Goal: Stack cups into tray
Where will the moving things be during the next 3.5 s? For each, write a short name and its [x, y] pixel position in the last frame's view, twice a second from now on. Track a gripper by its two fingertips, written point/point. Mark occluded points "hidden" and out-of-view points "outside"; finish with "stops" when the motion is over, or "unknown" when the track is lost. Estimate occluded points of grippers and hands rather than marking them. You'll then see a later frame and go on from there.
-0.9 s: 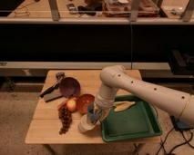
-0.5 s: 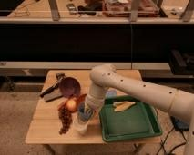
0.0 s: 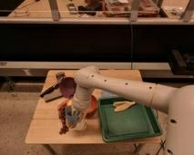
blue cup: [72, 117] [81, 119] [81, 118] [77, 117] [80, 118] [83, 118] [83, 120] [82, 122]
white cup: [78, 123] [80, 123] [80, 122] [79, 126] [80, 125] [82, 125] stops
robot's right gripper: [77, 120]/[76, 120] [86, 122]/[84, 121] [86, 120]/[85, 120] [82, 120]/[80, 120] [89, 122]/[83, 121] [95, 123]/[78, 120] stops

